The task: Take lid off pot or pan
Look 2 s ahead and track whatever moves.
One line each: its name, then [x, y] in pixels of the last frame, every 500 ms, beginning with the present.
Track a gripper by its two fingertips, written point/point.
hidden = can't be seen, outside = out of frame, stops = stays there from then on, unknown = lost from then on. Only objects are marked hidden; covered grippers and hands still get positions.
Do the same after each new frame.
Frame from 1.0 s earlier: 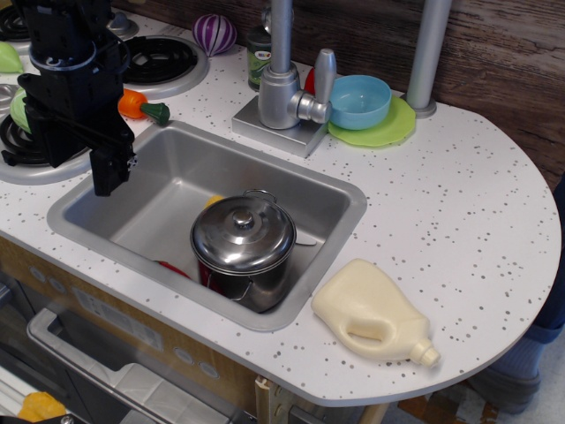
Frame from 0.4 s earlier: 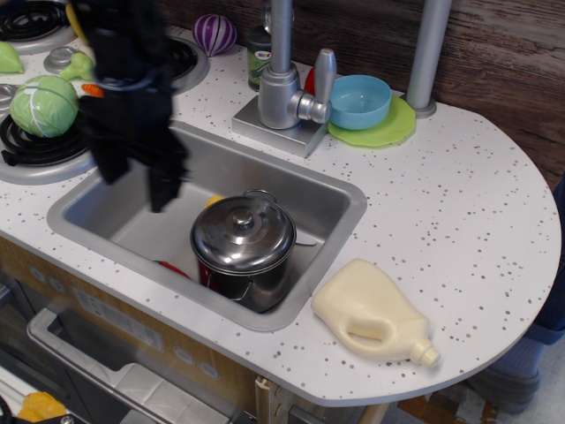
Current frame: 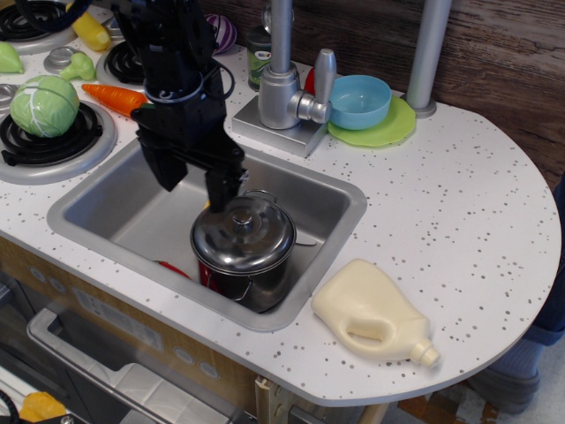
silver pot lid: [243, 232] [243, 232] [243, 232] [255, 223] [266, 215]
black robot gripper: [170, 189]/[218, 210] [209, 211]/[259, 229] [218, 220]/[267, 235] [237, 212]/[274, 223] [256, 204]/[280, 211]

